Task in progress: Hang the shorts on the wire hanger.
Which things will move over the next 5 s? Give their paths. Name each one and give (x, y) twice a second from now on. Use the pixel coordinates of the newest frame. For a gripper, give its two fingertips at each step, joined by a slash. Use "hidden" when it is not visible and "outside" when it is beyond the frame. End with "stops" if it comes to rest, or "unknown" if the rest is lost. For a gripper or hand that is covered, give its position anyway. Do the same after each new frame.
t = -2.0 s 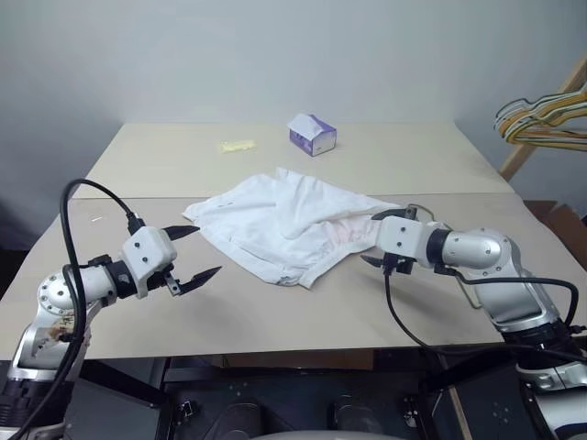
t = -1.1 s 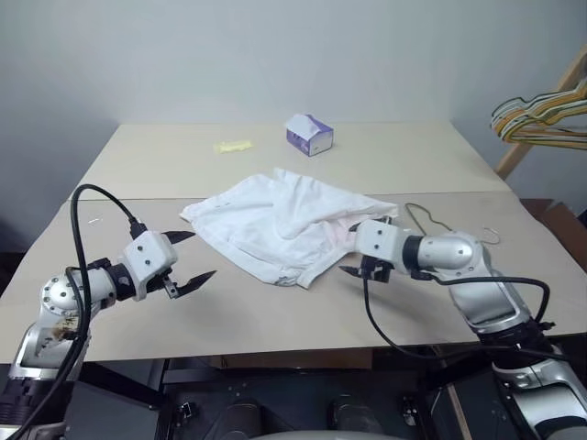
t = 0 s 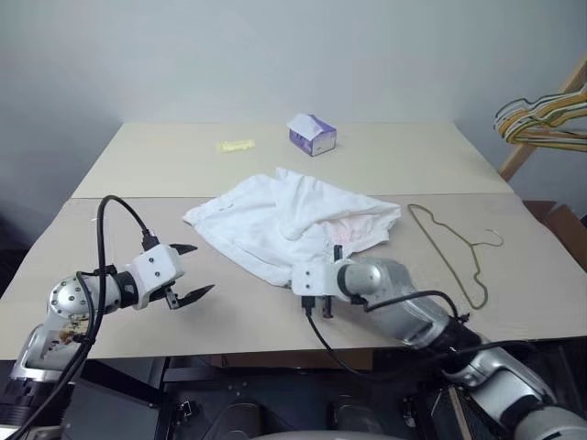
white shorts: (289, 225) (293, 247) (290, 252) (289, 250) (285, 218) (275, 155) (264, 216) (253, 257) (250, 264) (247, 268) (237, 270)
green wire hanger: (456, 251) (444, 246) (437, 243) (436, 243) (431, 240) (423, 235) (412, 232) (427, 239) (431, 240) (428, 239) (417, 233)
left gripper: (197, 247)/(216, 285) (201, 250)/(206, 288) (203, 264)/(203, 291) (198, 281)/(199, 286) (194, 228)/(195, 232) (190, 127)/(191, 131) (174, 279)/(174, 283) (166, 335)/(167, 339) (162, 325)/(158, 361) (216, 242)/(225, 282) (241, 227)/(253, 269)
right gripper: (297, 280)/(296, 285) (338, 294)/(339, 299) (347, 292)/(348, 297) (346, 287)/(347, 292) (349, 228)/(349, 233) (345, 118)/(345, 123) (322, 237)/(322, 243) (329, 280)/(331, 284) (338, 277)/(349, 302) (422, 221)/(398, 249) (449, 230)/(422, 247)

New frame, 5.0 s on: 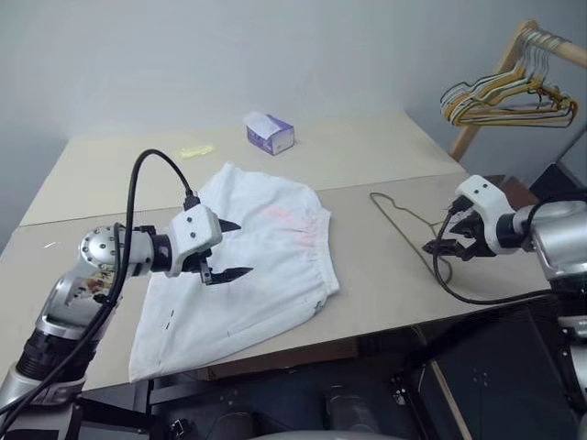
white shorts: (237, 270) (240, 266) (242, 265) (242, 265) (242, 265) (235, 270) (229, 274) (224, 278) (225, 277) (228, 274) (233, 271)
green wire hanger: (417, 233) (424, 230) (427, 231) (422, 230) (374, 159) (318, 145) (308, 146) (307, 145) (295, 145) (258, 129) (255, 134)
left gripper: (241, 227)/(253, 269) (243, 241)/(256, 281) (240, 243)/(253, 284) (241, 238)/(255, 280) (266, 167)/(293, 175) (299, 137)/(301, 140) (298, 134)/(299, 137) (293, 140)/(294, 143) (276, 138)/(278, 141) (222, 125)/(224, 129) (217, 132)/(219, 135)
right gripper: (449, 230)/(422, 247) (431, 234)/(407, 249) (421, 251)/(416, 256) (427, 247)/(423, 250) (382, 202)/(379, 204) (329, 204)/(326, 207) (323, 206)/(319, 208) (326, 200)/(317, 208) (336, 195)/(307, 223) (332, 225)/(321, 246) (305, 238)/(299, 260)

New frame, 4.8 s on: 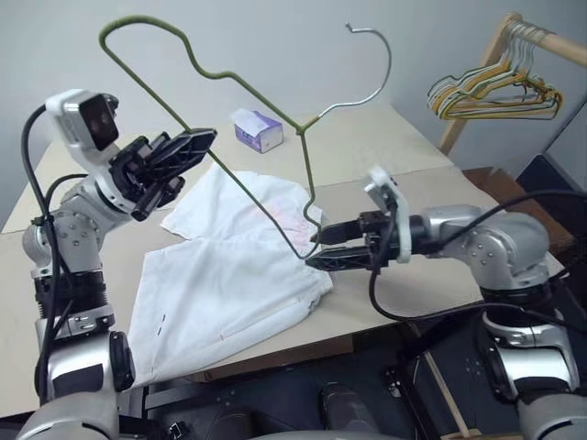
white shorts: (231, 272) (235, 269) (234, 270) (234, 270) (234, 270) (234, 270) (237, 270) (239, 269) (244, 267) (252, 263) (249, 259)
green wire hanger: (253, 131) (258, 139) (260, 142) (324, 157) (375, 208) (381, 251) (376, 259) (365, 247) (352, 236) (347, 217) (330, 194)
left gripper: (216, 129)/(217, 133) (220, 136)/(222, 139) (223, 137)/(225, 141) (230, 190)/(238, 210) (241, 230)/(250, 265) (247, 245)/(254, 284) (245, 249)/(253, 287) (244, 250)/(253, 288) (245, 252)/(255, 289) stops
right gripper: (310, 239)/(305, 262) (297, 236)/(290, 257) (289, 248)/(287, 253) (330, 248)/(328, 251) (376, 278)/(375, 282) (389, 307)/(388, 310) (386, 314)/(385, 316) (382, 305)/(381, 308) (373, 292)/(372, 295) (363, 271)/(363, 274) (350, 254)/(350, 257)

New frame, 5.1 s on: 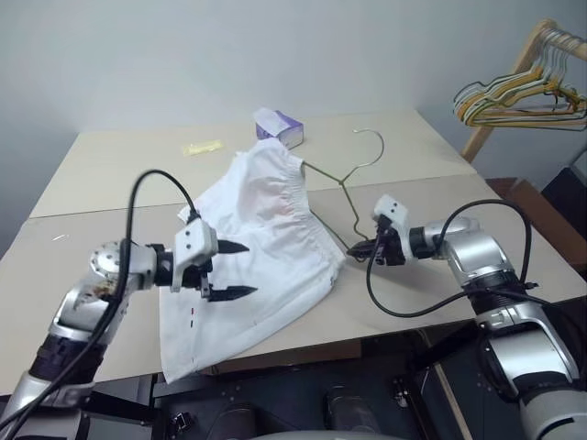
white shorts: (248, 258) (237, 271) (235, 273) (233, 272) (231, 272) (227, 270) (224, 266) (222, 265) (242, 266) (256, 264) (263, 265)
green wire hanger: (326, 190) (289, 210) (267, 221) (266, 210) (266, 200) (263, 188) (260, 172) (258, 168) (256, 184) (254, 189) (254, 197)
left gripper: (249, 249)/(258, 289) (222, 164)/(235, 209) (227, 198)/(223, 238) (229, 197)/(226, 223) (230, 197)/(229, 208) (228, 192)/(228, 194) (224, 179)/(223, 181) (222, 176)/(221, 178) (218, 188)/(217, 191) (214, 193)/(213, 196) (214, 197)/(214, 200)
right gripper: (347, 250)/(347, 254) (338, 248)/(338, 252) (328, 247)/(327, 250) (334, 232)/(329, 243) (340, 217)/(331, 235) (354, 200)/(337, 228) (333, 248)/(316, 262) (312, 251)/(309, 256) (327, 234)/(327, 237) (342, 225)/(342, 228) (350, 221)/(350, 225)

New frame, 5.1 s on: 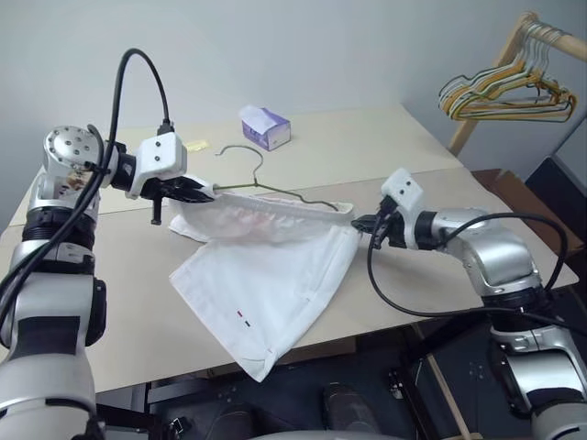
white shorts: (264, 265) (270, 256) (272, 250) (270, 243) (269, 239) (271, 242) (271, 243) (272, 245) (272, 242) (305, 225) (390, 206)
green wire hanger: (254, 199) (251, 190) (248, 185) (251, 181) (254, 179) (257, 180) (260, 183) (262, 186) (265, 181) (347, 151) (473, 137)
left gripper: (215, 198)/(214, 201) (210, 191)/(209, 194) (207, 187)/(206, 190) (210, 184)/(209, 187) (214, 181)/(213, 183) (215, 181)/(214, 183) (218, 181)/(218, 183) (220, 183)/(219, 186) (212, 138)/(223, 174) (206, 97)/(233, 137) (242, 119)/(266, 159)
right gripper: (351, 221)/(351, 225) (354, 203)/(354, 206) (350, 189)/(350, 193) (328, 176)/(328, 179) (309, 171)/(309, 175) (311, 184)/(309, 190) (312, 183)/(307, 199) (312, 192)/(309, 197) (315, 195)/(313, 199) (373, 193)/(371, 197) (471, 165)/(470, 170)

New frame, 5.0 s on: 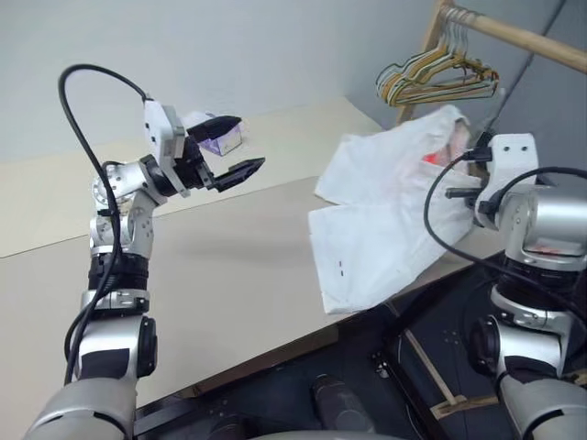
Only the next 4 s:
white shorts: (390, 206) (484, 183) (500, 179) (502, 185) (504, 192) (504, 203) (504, 203) (514, 218) (561, 272)
green wire hanger: (473, 137) (574, 115) (584, 115) hidden hidden hidden hidden hidden hidden
left gripper: (242, 119)/(266, 159) (251, 126)/(276, 166) (254, 134)/(278, 172) (259, 141)/(281, 183) (261, 148)/(281, 193) (262, 148)/(282, 193) (260, 145)/(280, 191) (215, 152)/(244, 191) (196, 195)/(228, 227)
right gripper: (471, 165)/(470, 170) (559, 139)/(558, 144) (574, 134)/(572, 138) (578, 142)/(576, 147) (581, 148)/(576, 155) (583, 147)/(564, 162) (585, 75)/(559, 82) (484, 66)/(431, 79) (397, 153)/(368, 182)

